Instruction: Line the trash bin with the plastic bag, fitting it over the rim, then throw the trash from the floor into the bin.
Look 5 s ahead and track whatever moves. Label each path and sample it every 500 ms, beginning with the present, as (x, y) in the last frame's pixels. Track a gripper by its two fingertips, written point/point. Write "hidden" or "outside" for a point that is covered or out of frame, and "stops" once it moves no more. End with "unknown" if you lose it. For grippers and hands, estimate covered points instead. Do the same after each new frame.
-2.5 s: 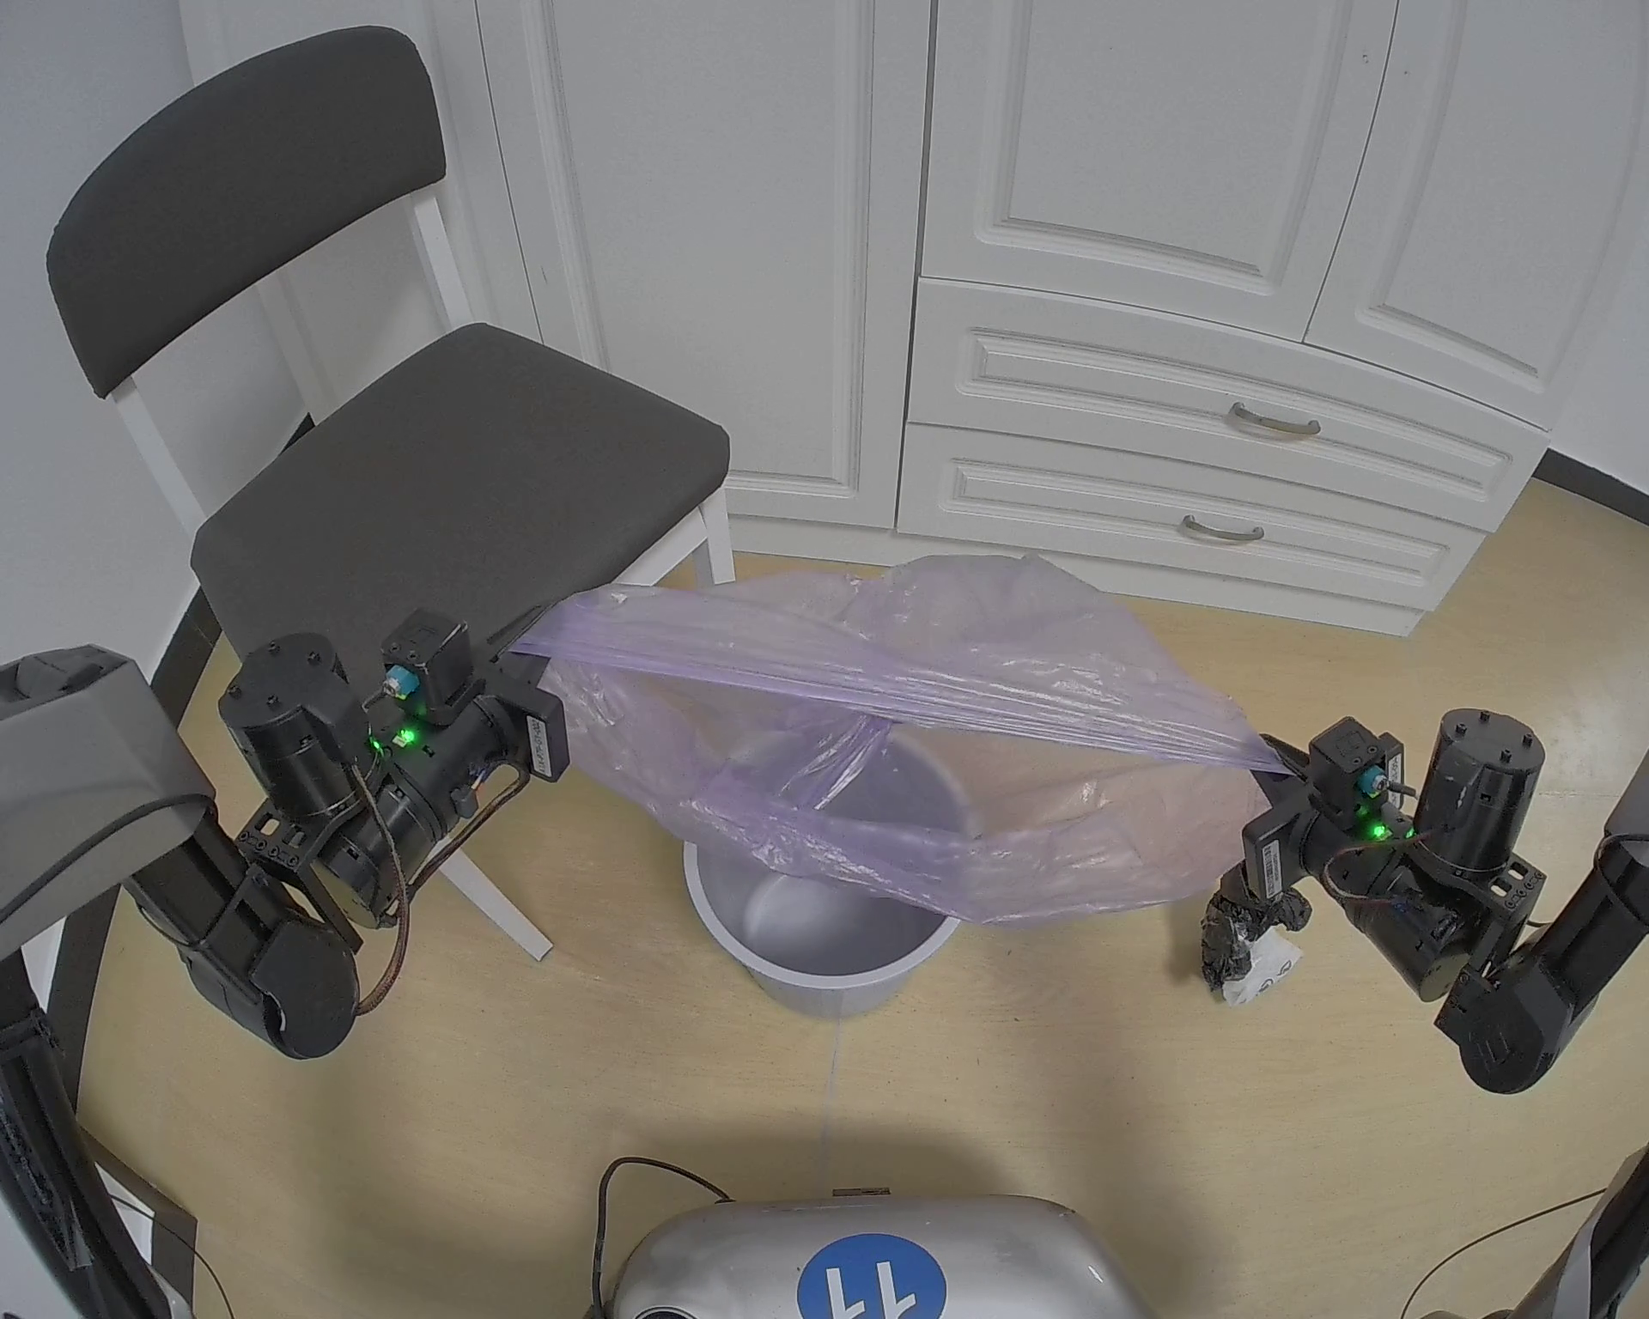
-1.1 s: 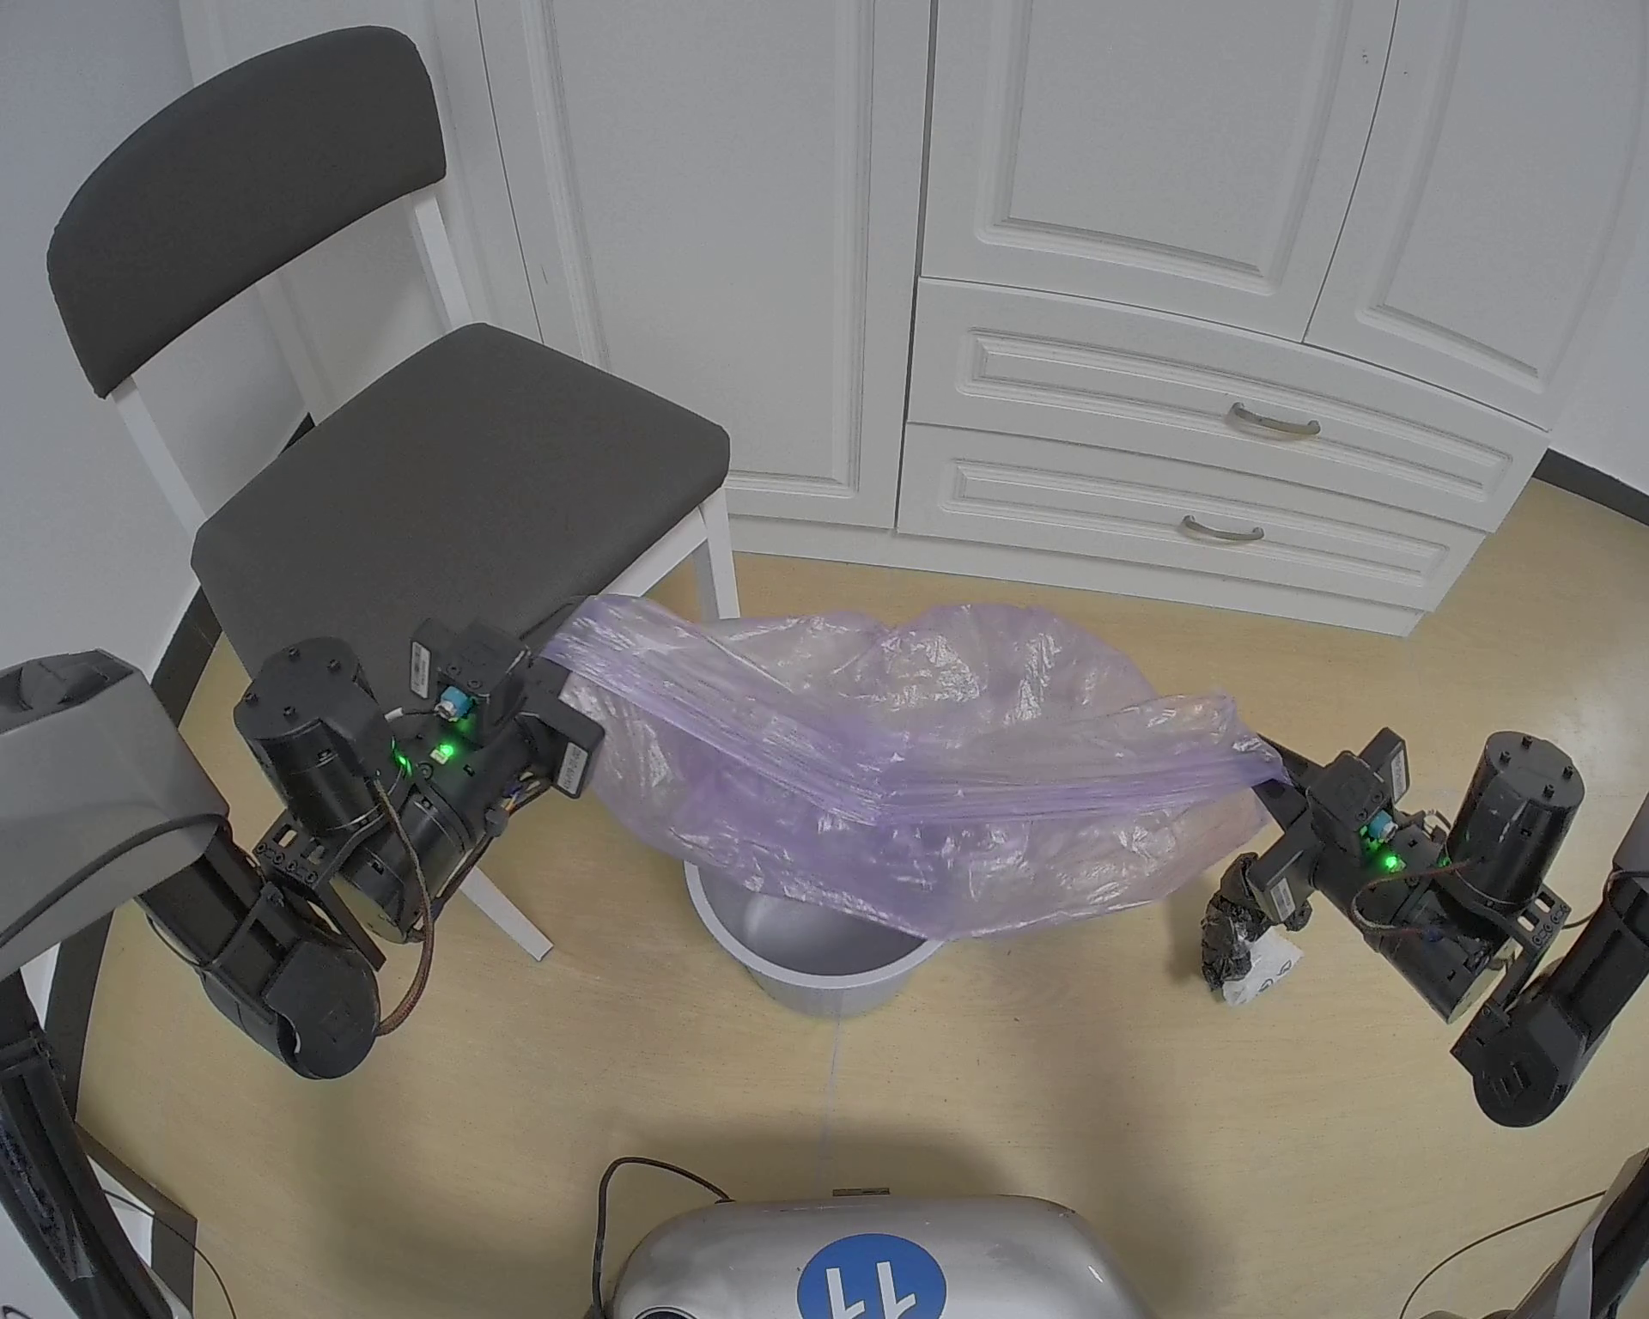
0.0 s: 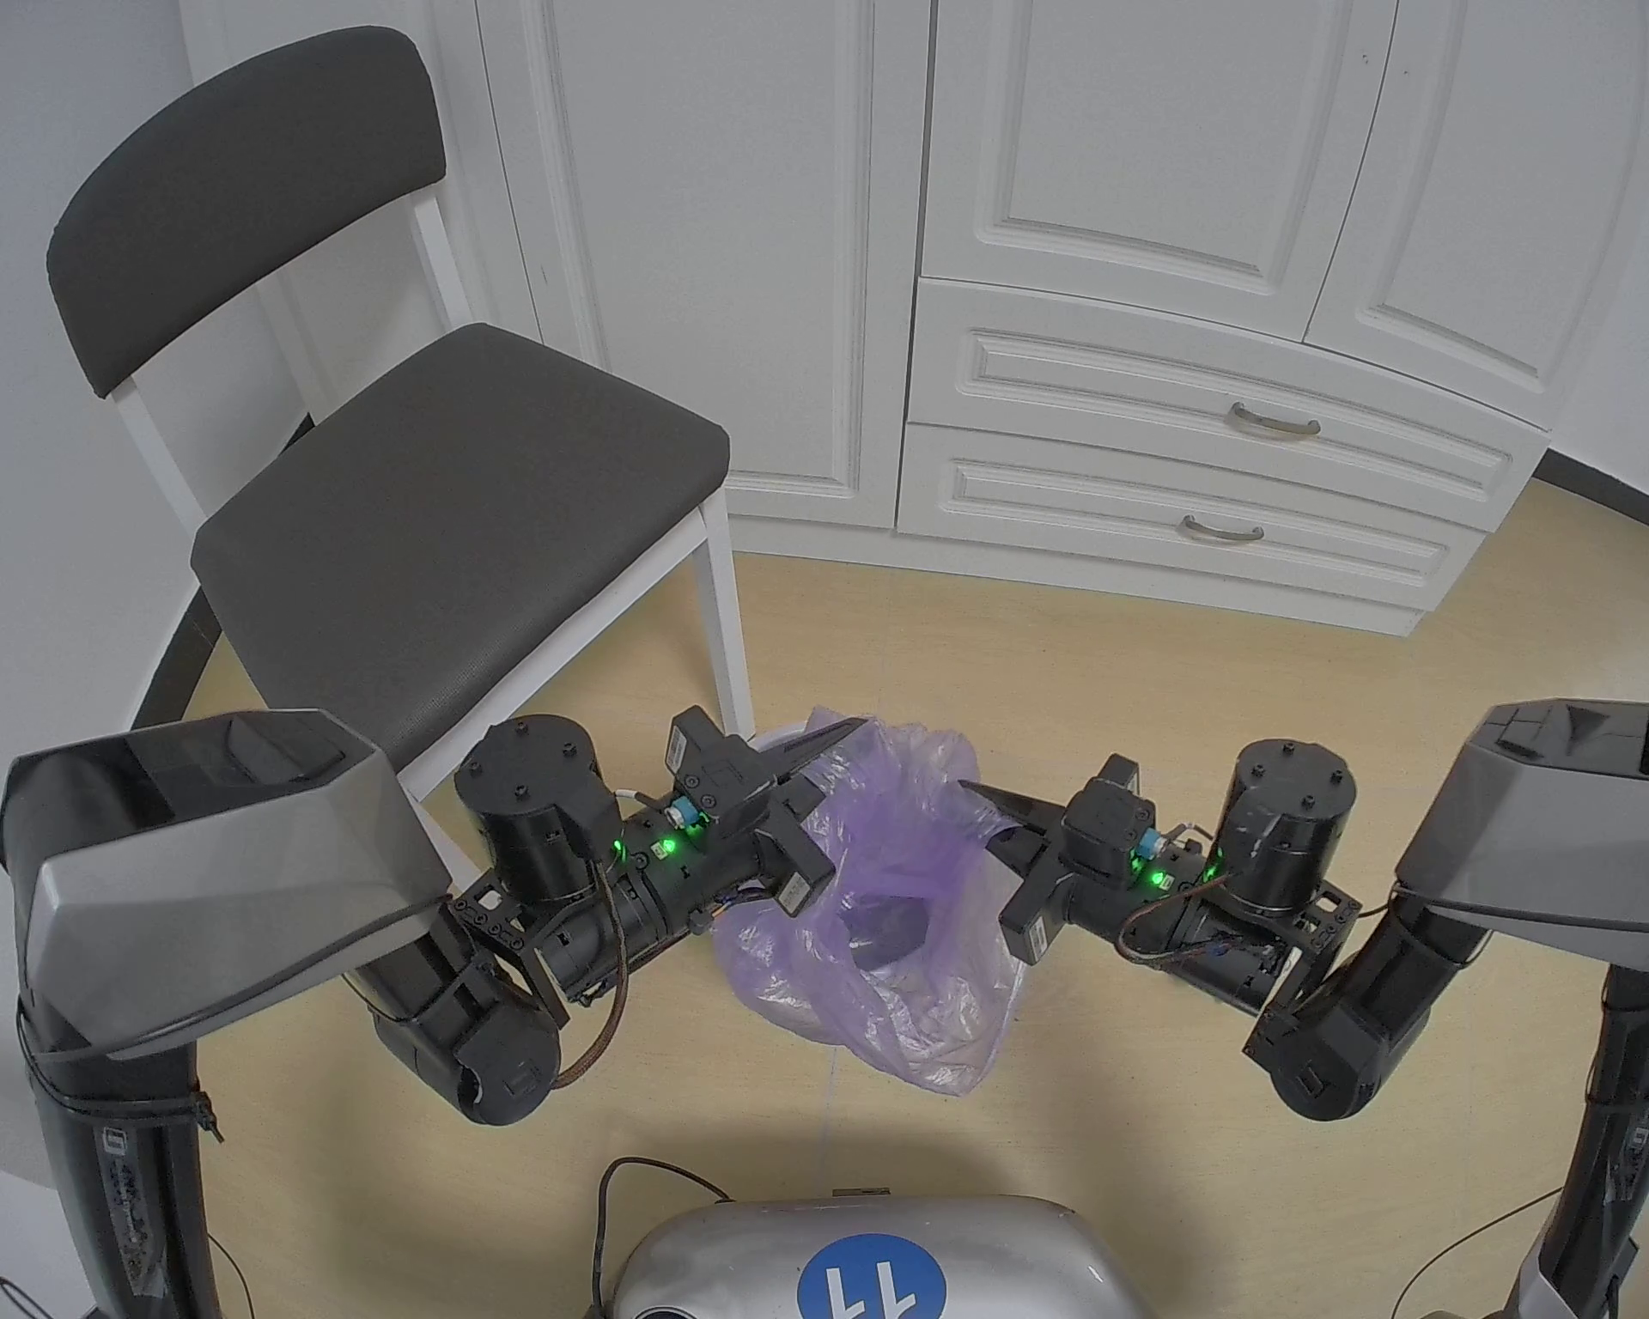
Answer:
purple plastic bag: (871, 902) (853, 899) (833, 888) (837, 857) (858, 812) (863, 816) (845, 864) (838, 864) (851, 837) (854, 849) (852, 871)
robot's left gripper: (857, 727)/(863, 733) (826, 733)/(832, 739) (804, 705)/(810, 711) (773, 656)/(780, 661) (758, 624)/(764, 627) (767, 652)/(774, 655) (723, 767)/(730, 770) (709, 748)/(716, 751) (679, 734)/(685, 736) (637, 760)/(644, 761) (599, 822)/(605, 824)
robot's right gripper: (949, 800)/(953, 794) (894, 789)/(899, 785) (811, 836)/(816, 832) (877, 736)/(882, 734) (945, 650)/(951, 649) (965, 651)/(970, 650) (848, 802)/(854, 800) (848, 771)/(853, 770) (1003, 701)/(1008, 701) (1071, 743)/(1076, 743) (1108, 803)/(1113, 802)

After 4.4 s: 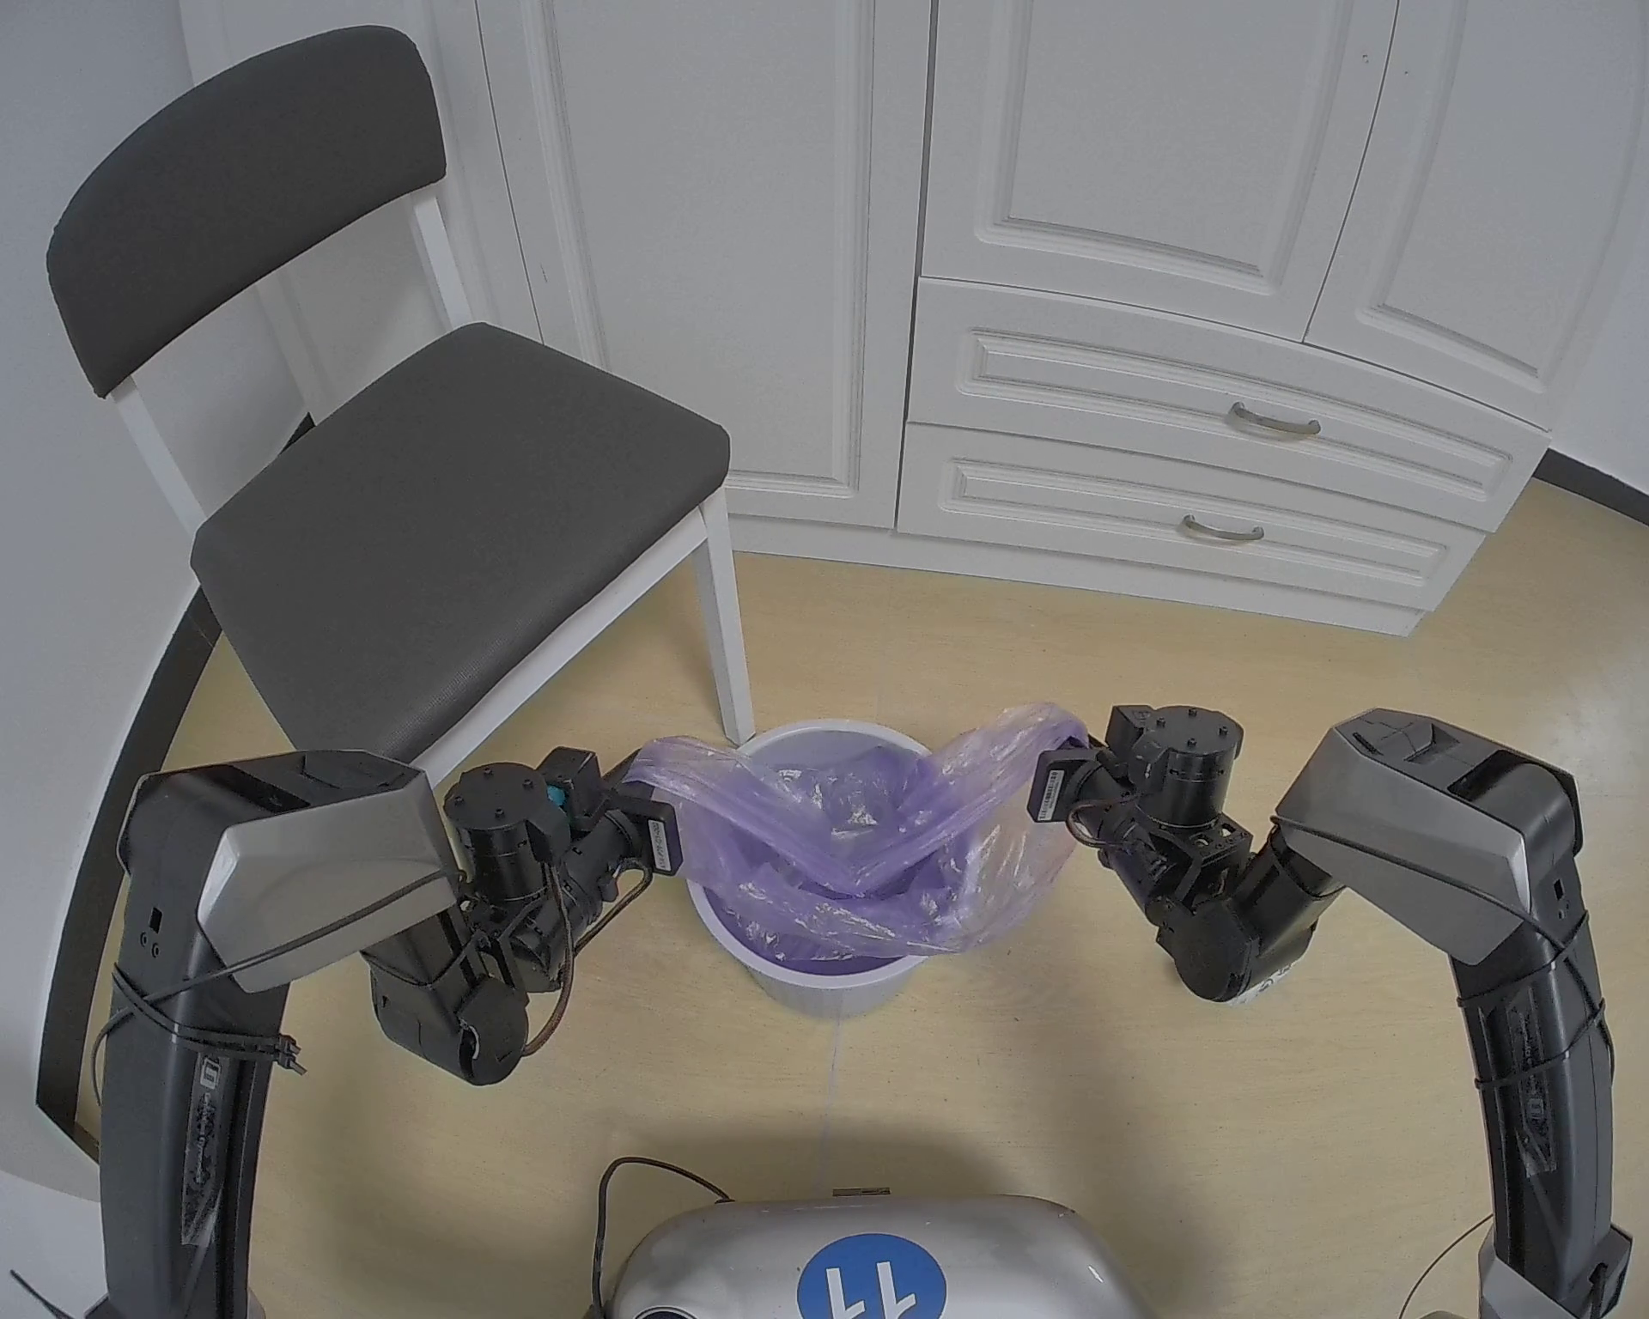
purple plastic bag: (856, 845) (851, 866) (857, 888) (862, 892) (856, 885) (850, 877) (844, 872) (838, 880) (840, 895) (829, 899) (827, 902)
robot's left gripper: (645, 755)/(652, 756) (607, 814)/(613, 816) (613, 868)/(618, 870) (604, 863)/(610, 865) (595, 857)/(601, 860) (626, 888)/(631, 890) (592, 833)/(598, 834) (594, 864)/(600, 865) (620, 908)/(625, 910) stops
robot's right gripper: (1060, 731)/(1066, 731) (1105, 796)/(1111, 795) (1122, 844)/(1127, 842) (1148, 842)/(1153, 840) (1158, 836)/(1164, 834) (1133, 861)/(1138, 858) (1080, 764)/(1085, 763) (1092, 822)/(1097, 820) (1074, 839)/(1079, 838) (1043, 881)/(1049, 879) (1050, 864)/(1055, 863)

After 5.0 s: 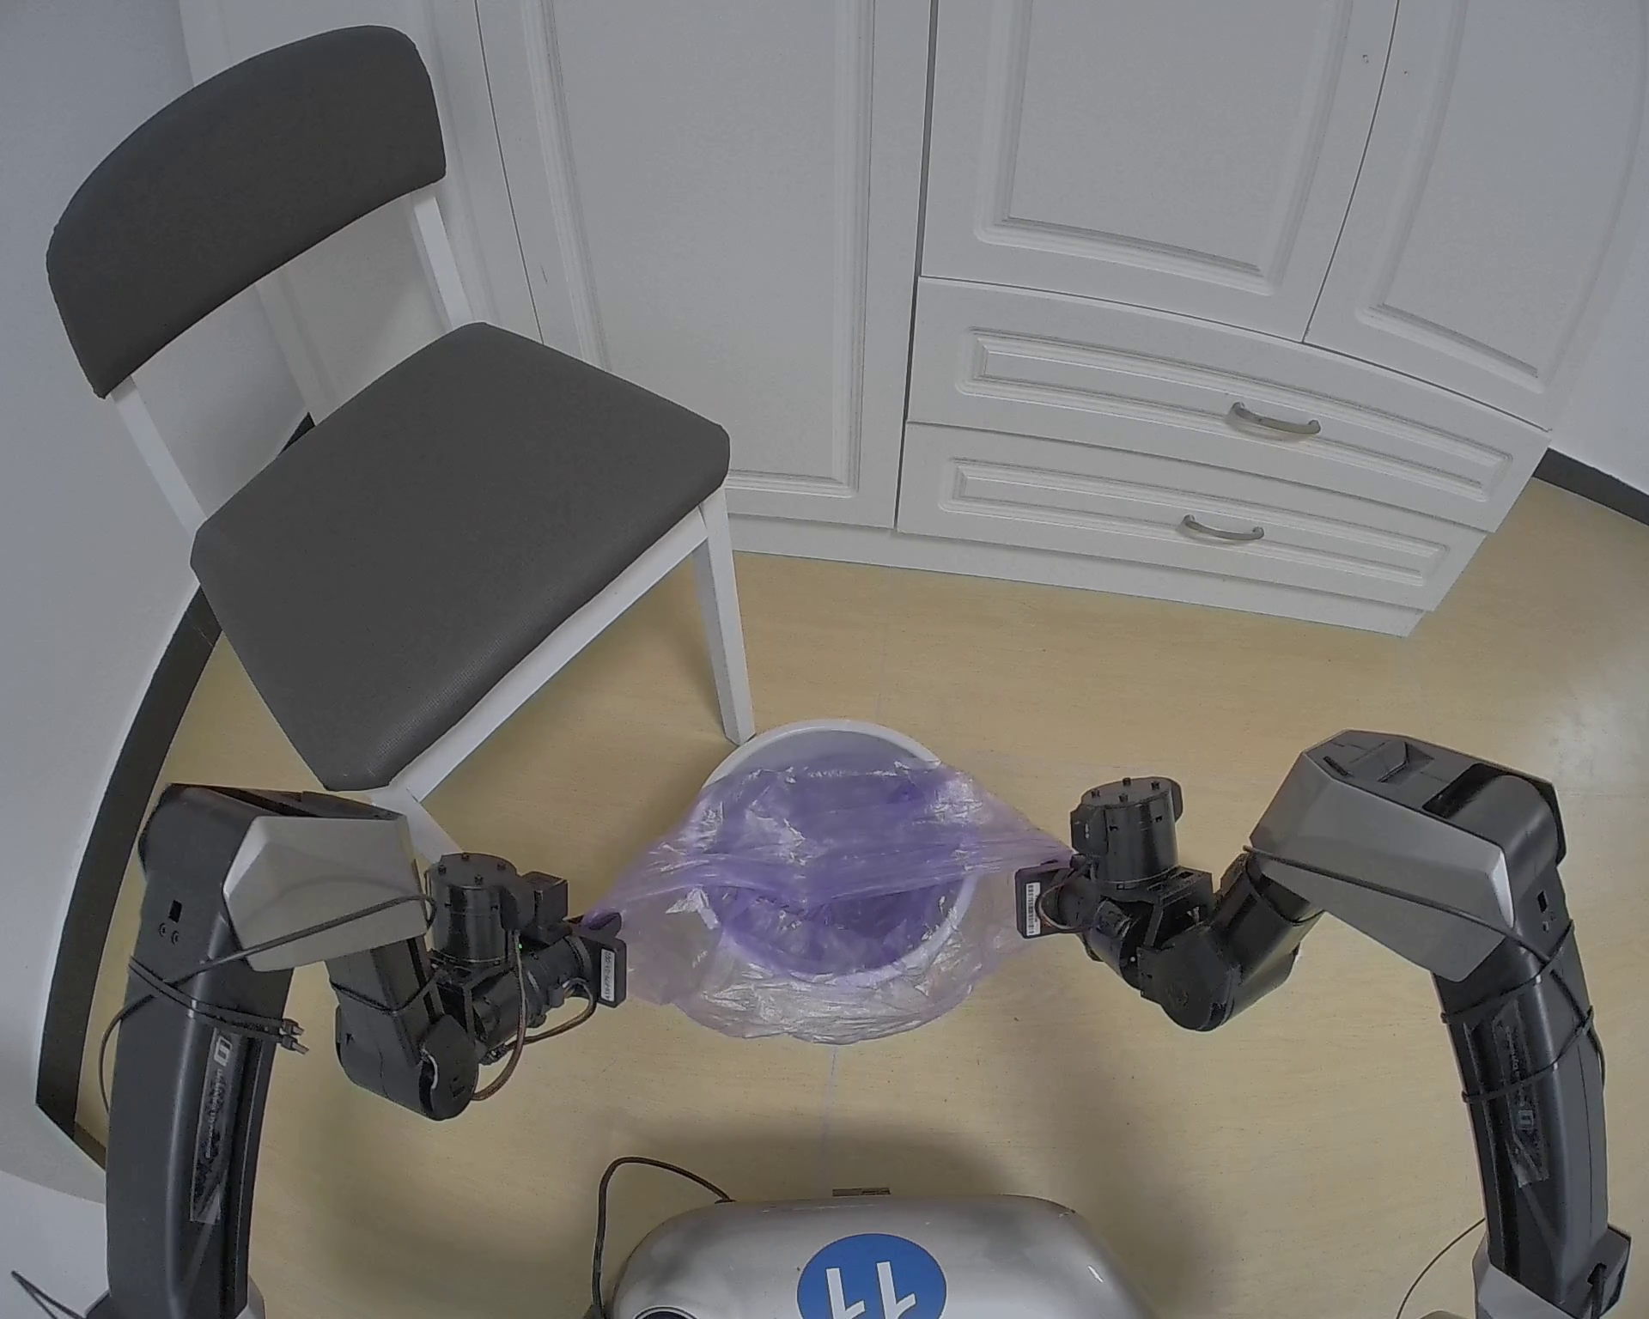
robot's left gripper: (610, 915)/(615, 917) (556, 909)/(562, 911) (573, 937)/(578, 940) (577, 941)/(582, 943) (573, 931)/(578, 933) (574, 935)/(580, 937) (568, 931)/(573, 934) (575, 920)/(580, 922) (542, 902)/(635, 955) (537, 876)/(631, 933) (535, 860)/(631, 918)
robot's right gripper: (1050, 864)/(1055, 863) (1112, 845)/(1117, 843) (1111, 860)/(1116, 858) (1084, 840)/(1089, 839) (1025, 865)/(1122, 836) (1114, 834)/(1191, 815) (1140, 801)/(1217, 785) (1023, 789)/(1129, 732) (858, 935)/(931, 812) (835, 960)/(899, 846) (832, 908)/(894, 814)

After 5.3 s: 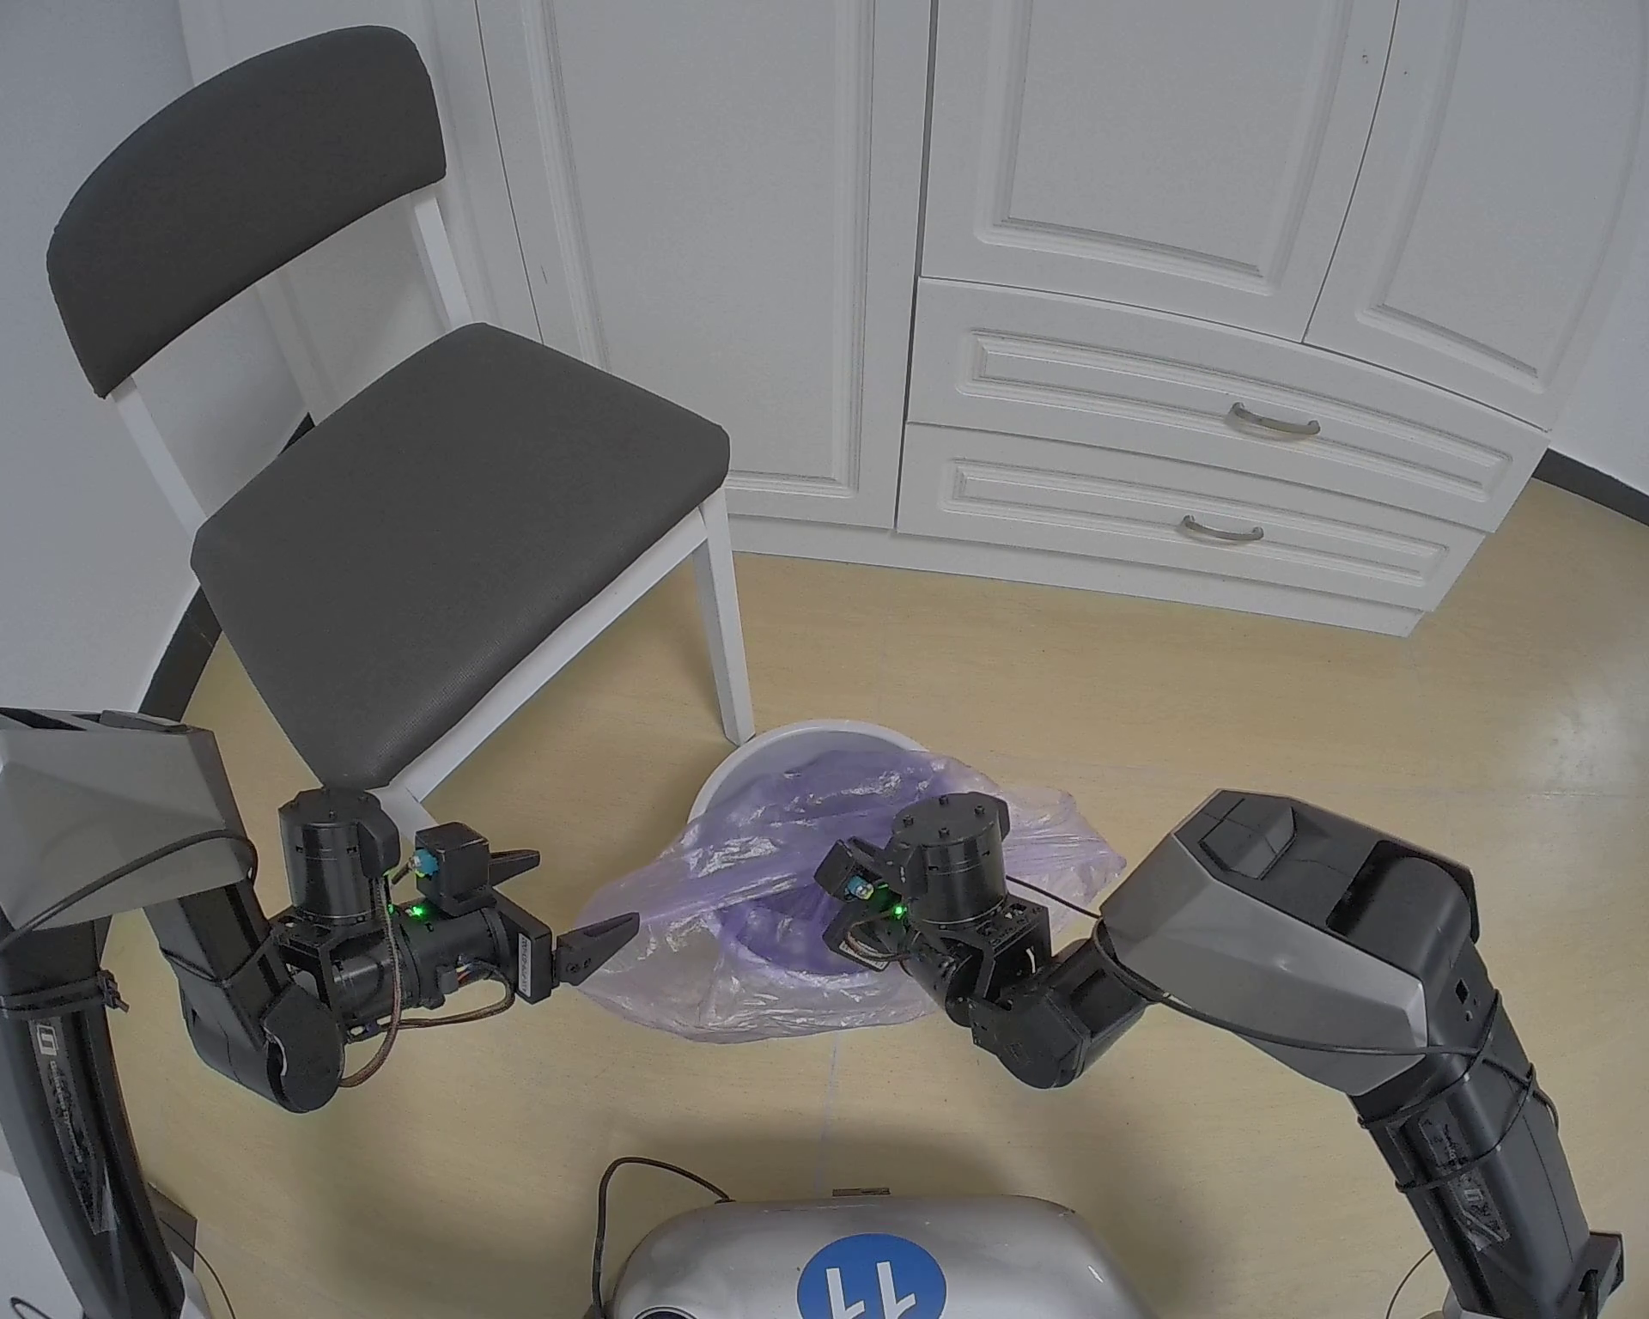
purple plastic bag: (837, 899) (823, 911) (811, 917) (808, 902) (805, 884) (805, 862) (808, 867) (809, 884) stops
robot's left gripper: (535, 858)/(631, 916) (537, 859)/(633, 917) (542, 857)/(638, 916) (543, 859)/(639, 918) (543, 857)/(639, 915) (546, 841)/(644, 898) (552, 842)/(650, 902) (568, 856)/(669, 916) (584, 865)/(689, 924) (586, 828)/(703, 874) (590, 754)/(723, 804)
robot's right gripper: (851, 850)/(855, 844) (805, 849)/(809, 844) (791, 905)/(795, 901) (786, 856)/(790, 852) (814, 791)/(819, 787) (827, 678)/(833, 675) (776, 727)/(883, 671) (854, 831)/(963, 757) (923, 883)/(1048, 844) (956, 875)/(1090, 878) (975, 836)/(1110, 852)

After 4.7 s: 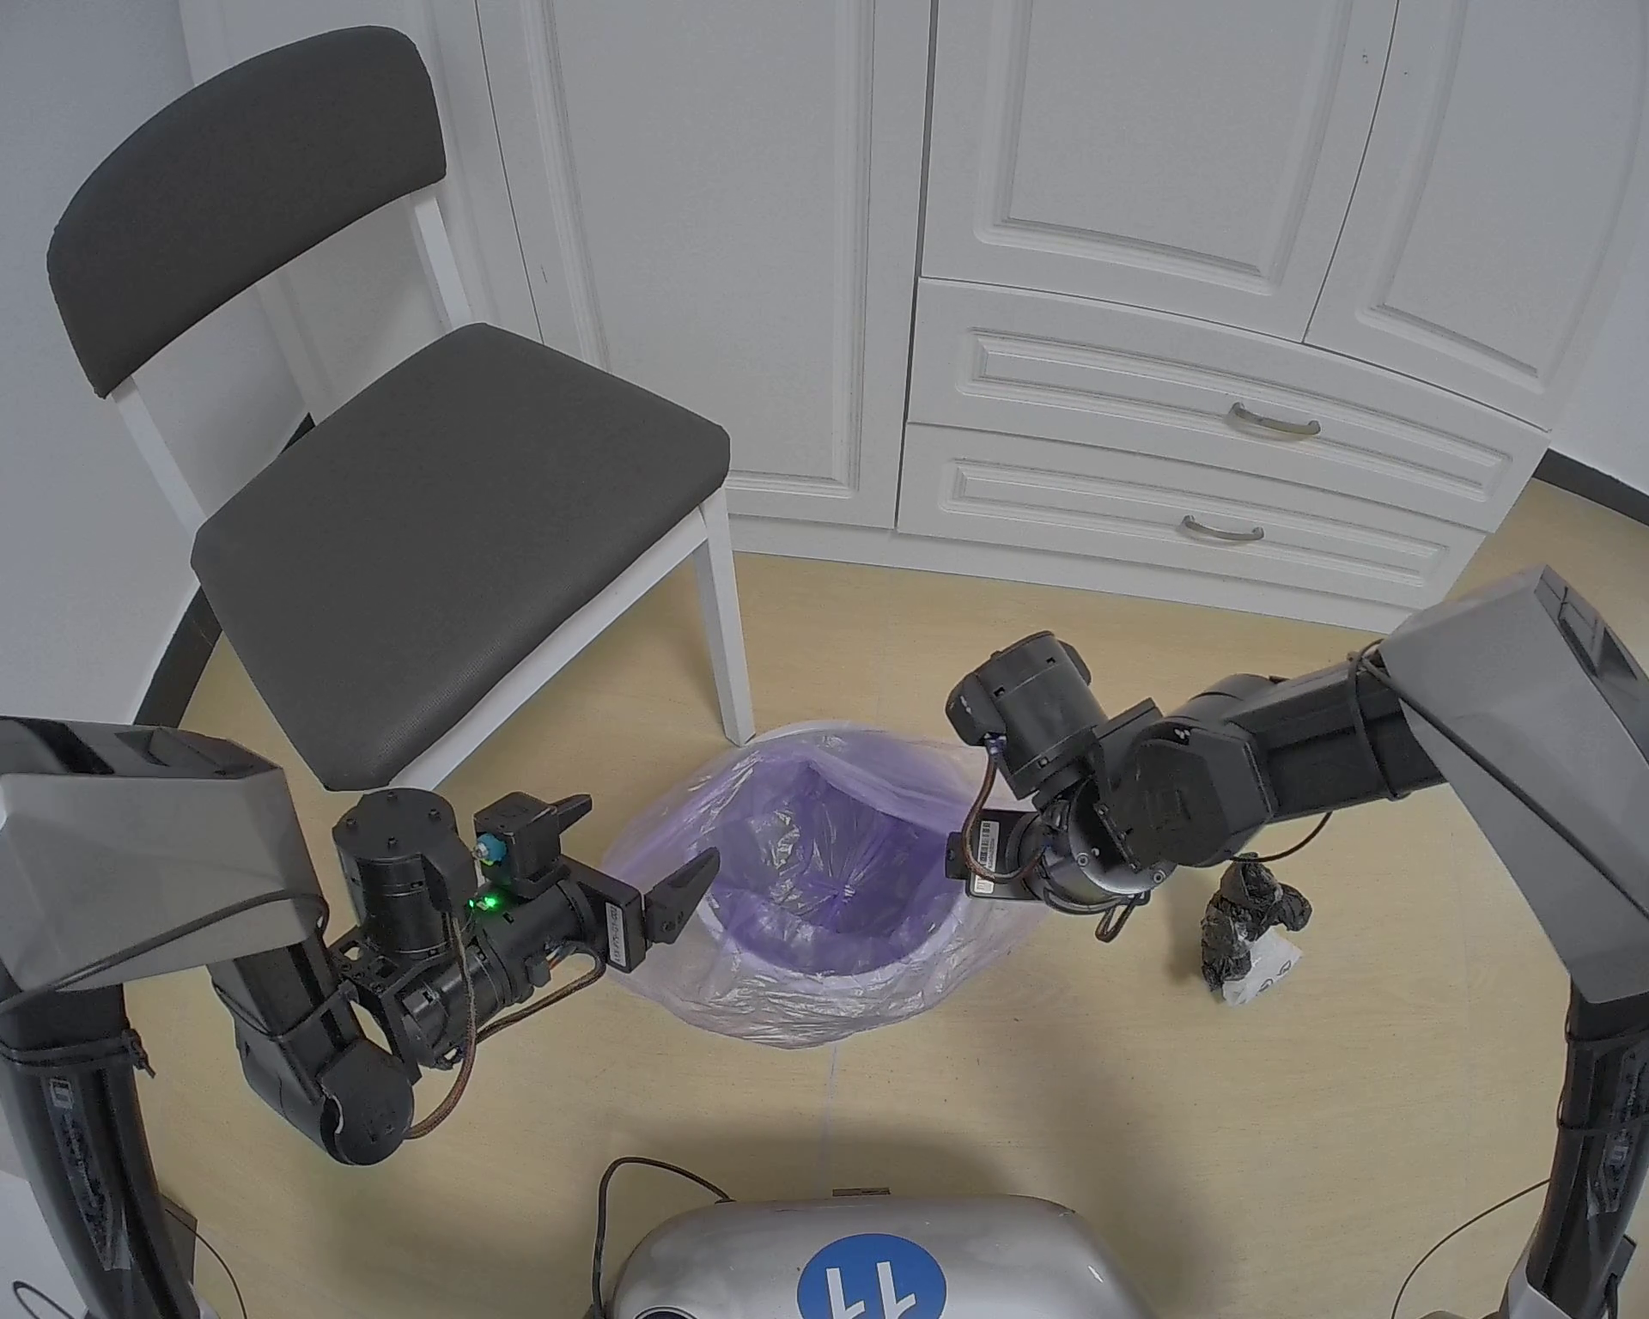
purple plastic bag: (814, 884) (814, 884) (814, 886) (814, 886) (814, 886) (814, 887) (828, 908) (856, 951) (861, 979) stops
white trash bin: (830, 868) (830, 868) (830, 868) (830, 868) (830, 868) (830, 868) (840, 878) (857, 905) (837, 945) stops
robot's left gripper: (586, 803)/(708, 852) (594, 737)/(731, 788) (627, 775)/(763, 833) (636, 795)/(769, 851) (613, 836)/(738, 879) (584, 829)/(707, 868) (576, 825)/(698, 862) (578, 826)/(700, 863) (582, 829)/(705, 867) (661, 874)/(785, 933) (688, 872)/(805, 944)
robot's right gripper: (966, 865)/(1100, 874) (988, 837)/(1123, 852) (994, 847)/(1130, 859) (996, 875)/(1131, 877) (961, 887)/(1090, 885) (934, 873)/(1062, 870) (948, 945)/(1064, 941) (999, 909)/(1112, 900) (937, 905)/(1058, 893) (901, 912)/(1029, 893) (948, 897)/(1082, 876)

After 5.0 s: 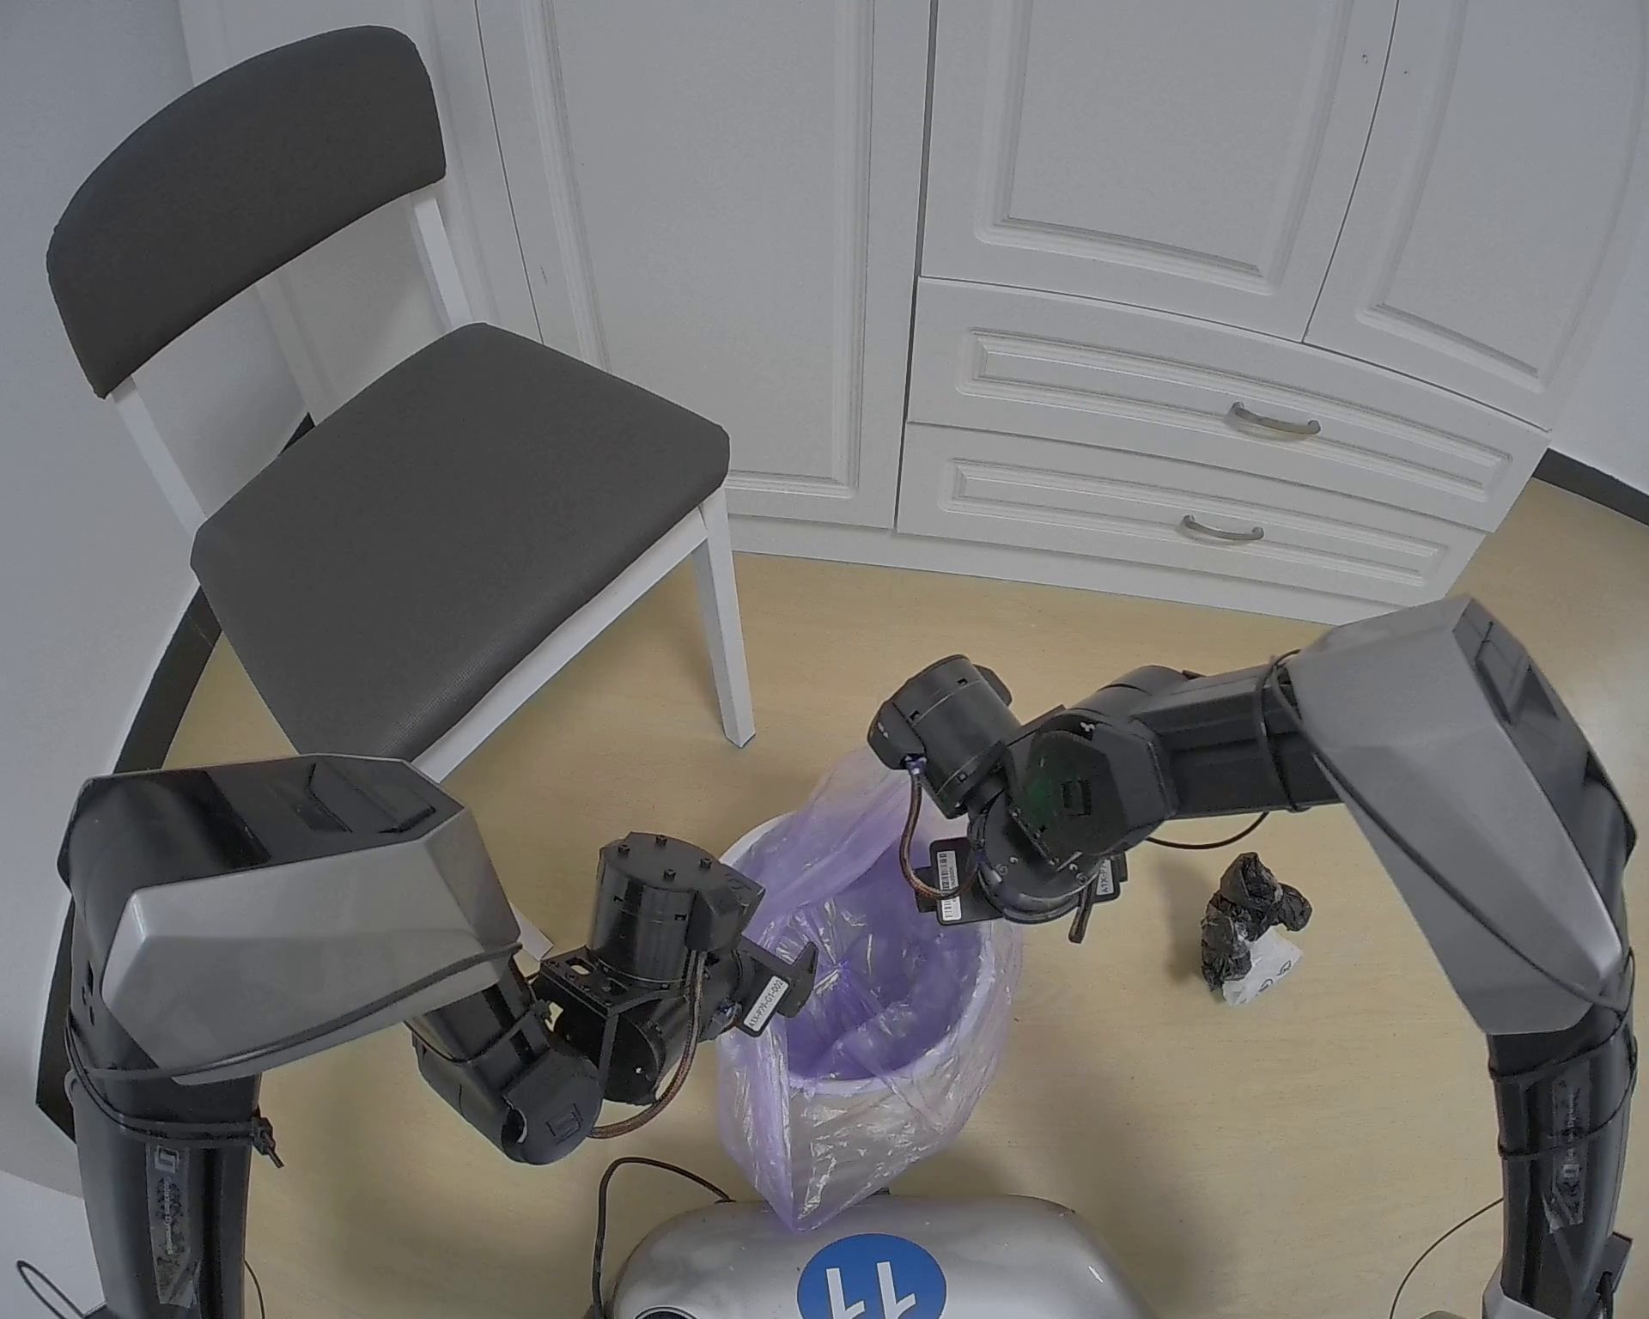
purple plastic bag: (861, 979) (848, 976) (826, 967) (816, 952) (812, 938) (815, 925) (823, 925) (829, 938) (832, 944) stops
robot's left gripper: (688, 872)/(805, 944) (624, 854)/(739, 921) (536, 853)/(653, 904) (516, 834)/(634, 866) (506, 814)/(624, 835) (519, 819)/(630, 827) (528, 850)/(634, 859) (551, 882)/(659, 902) (544, 898)/(659, 926) (541, 936)/(653, 967) (543, 917)/(648, 940)
robot's right gripper: (948, 897)/(1082, 876) (972, 869)/(1109, 848) (933, 867)/(1067, 838) (873, 849)/(1002, 826) (840, 780)/(959, 779) (877, 757)/(990, 769) (899, 755)/(1010, 770) (902, 763)/(1014, 774) (958, 791)/(1074, 789) (993, 817)/(1102, 818) (991, 847)/(1096, 848)

